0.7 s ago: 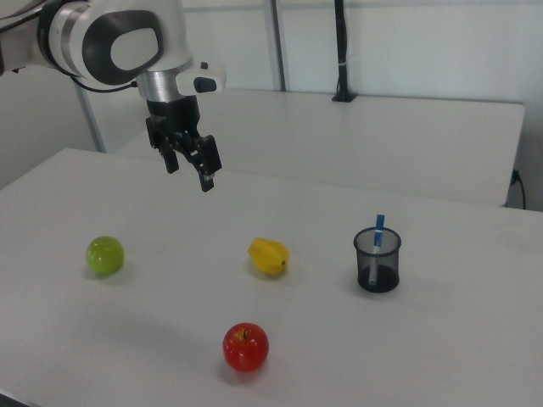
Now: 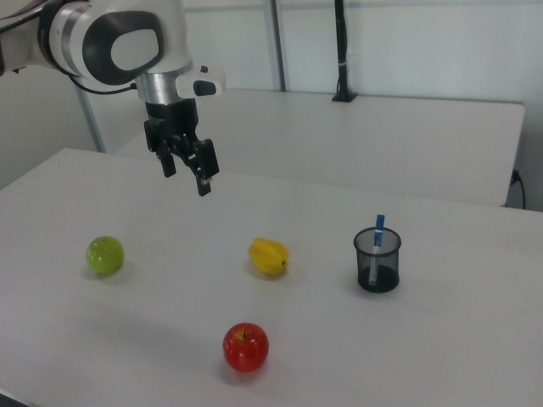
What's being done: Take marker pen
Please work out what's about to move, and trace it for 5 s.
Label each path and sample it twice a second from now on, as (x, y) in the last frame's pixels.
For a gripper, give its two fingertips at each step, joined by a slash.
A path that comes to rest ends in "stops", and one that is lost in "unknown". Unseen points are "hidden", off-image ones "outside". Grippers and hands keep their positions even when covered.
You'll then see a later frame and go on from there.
blue and white marker pen: (377, 249) (377, 249) (377, 249) (377, 249) (377, 249) (377, 249) (377, 246) (380, 232) (382, 218) (344, 199) (300, 193)
gripper: (206, 193)/(174, 177) (260, 184)/(228, 168) (337, 197)/(305, 182) (367, 217)/(335, 202) (390, 228)/(356, 215) (399, 228)/(367, 216) (400, 229)/(380, 222) (395, 224)/(388, 222) (399, 194)/(392, 192) (387, 159)/(380, 157) (306, 164)/(300, 162)

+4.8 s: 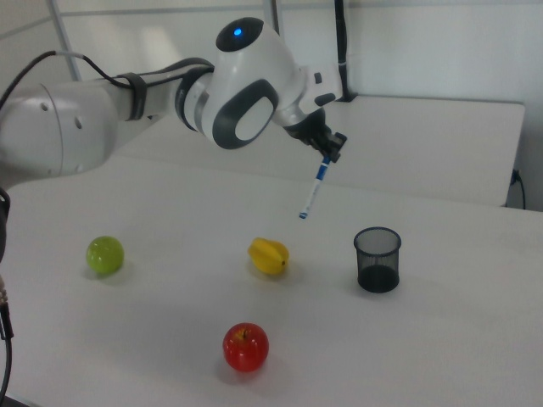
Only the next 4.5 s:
blue and white marker pen: (316, 186) (268, 208) (220, 231) (185, 251) (184, 265) (182, 279) (184, 282) stops
gripper: (338, 159)/(332, 157) (263, 182)/(257, 179) (222, 210)/(215, 208) (207, 236)/(201, 234) (203, 256)/(197, 254) (205, 263)/(199, 261) (209, 264)/(195, 260) (214, 242)/(190, 235) (214, 199)/(182, 186) (211, 190)/(179, 174)

